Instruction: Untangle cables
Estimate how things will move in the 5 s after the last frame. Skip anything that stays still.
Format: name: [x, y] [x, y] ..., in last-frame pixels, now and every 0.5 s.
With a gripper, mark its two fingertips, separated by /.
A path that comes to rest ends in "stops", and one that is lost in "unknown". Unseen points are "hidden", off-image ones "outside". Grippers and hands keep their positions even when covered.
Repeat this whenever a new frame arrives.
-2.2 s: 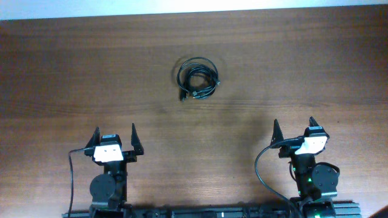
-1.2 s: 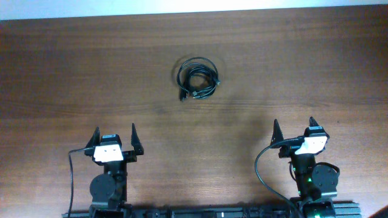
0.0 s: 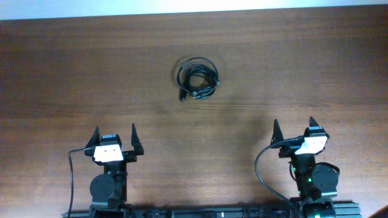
left gripper: [98, 127]/[133, 123] [98, 127]/[133, 123] [98, 127]/[133, 123] [98, 127]/[133, 123] [99, 125]/[135, 122] [102, 122]/[138, 121] [83, 117]/[129, 121] [113, 71]/[142, 81] [170, 53]/[164, 70] [172, 53]/[173, 63] [185, 63]/[183, 71]

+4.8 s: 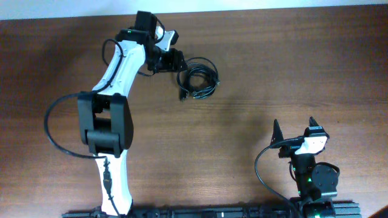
black cable with small plugs: [198, 78] [199, 78] [199, 78] [200, 78] [208, 62] [203, 53] [202, 42] [193, 43] [177, 53] [165, 63] [170, 78]
thin black USB cable: [199, 81] [200, 81] [201, 81] [201, 81] [213, 83] [215, 119] [211, 116] [208, 110] [206, 111] stops
black cable with large plugs: [199, 82] [199, 83] [199, 83] [199, 83] [199, 91] [199, 96] [203, 80] [204, 73] [201, 76] [199, 79] [199, 79]
left gripper: [185, 62]/[184, 70] [184, 65]/[182, 72] [182, 67]/[181, 74] [181, 70]/[180, 76] [193, 47]/[192, 50] [191, 23]/[191, 25] outside outside outside [146, 38]/[137, 50] [186, 61]/[178, 71]

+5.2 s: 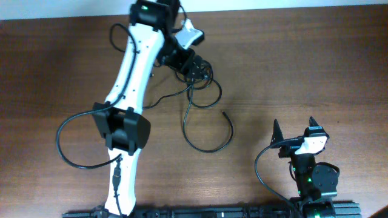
black cable with small plugs: [172, 84] [172, 84] [172, 84] [173, 39] [169, 30] [189, 38] [129, 24] [81, 31] [75, 37] [69, 43] [53, 47]
thin black USB cable: [204, 111] [204, 111] [204, 111] [200, 70] [183, 61] [200, 91] stops
black cable with large plugs: [199, 79] [199, 79] [199, 79] [212, 52] [193, 46] [222, 81] stops
left gripper: [202, 70]/[194, 79] [202, 78]/[195, 85] [198, 78]/[193, 82] [189, 5]/[188, 8] outside outside outside outside outside [86, 63]/[84, 68] [76, 47]/[71, 56]

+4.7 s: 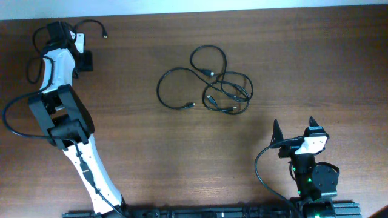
black cable with small plugs: [67, 45] [48, 48] stops
thin black USB cable: [200, 90] [200, 90] [200, 90] [200, 90] [200, 90] [204, 88] [246, 59] [253, 39] [204, 10] [104, 44] [53, 80]
black cable with large plugs: [222, 81] [222, 81] [222, 81] [222, 81] [222, 81] [222, 82] [229, 79] [229, 76] [232, 80] stops
left gripper: [86, 63]/[84, 68] [73, 37]/[67, 48] [90, 24]/[82, 36] [156, 38]/[141, 58] [211, 68]/[196, 81] [215, 78]/[209, 83] [240, 19]/[237, 23] outside outside [44, 6]/[41, 12] outside

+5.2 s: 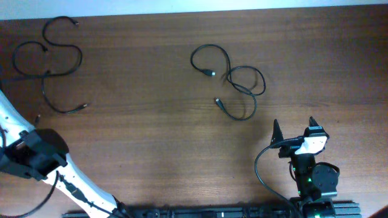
thin black USB cable: [42, 94] [40, 106] [41, 109] [41, 109] [40, 110] [39, 110] [36, 111] stops
black cable with large plugs: [232, 80] [232, 80] [232, 80] [232, 80] [232, 80] [232, 80] [232, 80] [232, 80] [232, 84] [232, 84] [228, 71]
left gripper: outside [17, 97]/[17, 102] [34, 93]/[33, 100] [32, 88]/[26, 102] [23, 84]/[14, 105] [37, 68]/[28, 94] [141, 11]/[150, 25] [252, 70]/[249, 88] [258, 84]/[250, 92] [251, 86]/[247, 90] [243, 68]/[239, 72]

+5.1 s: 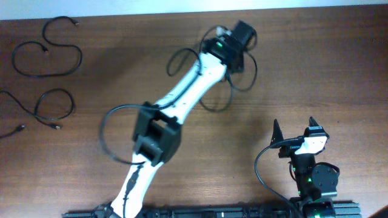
black cable with small plugs: [48, 51] [48, 51] [48, 51] [48, 51] [48, 51] [46, 51] [42, 52] [38, 52] stops
black cable with large plugs: [227, 69] [141, 29] [118, 36] [115, 46] stops
left gripper: [241, 64]/[238, 68] [145, 10]/[143, 16] [121, 21]/[120, 26] [115, 31]/[114, 37] [122, 33]/[122, 45] [113, 40]/[113, 52] [92, 50]/[90, 59] [73, 53]/[73, 61] [80, 45]/[83, 58] [122, 43]/[124, 59] [147, 41]/[149, 59]

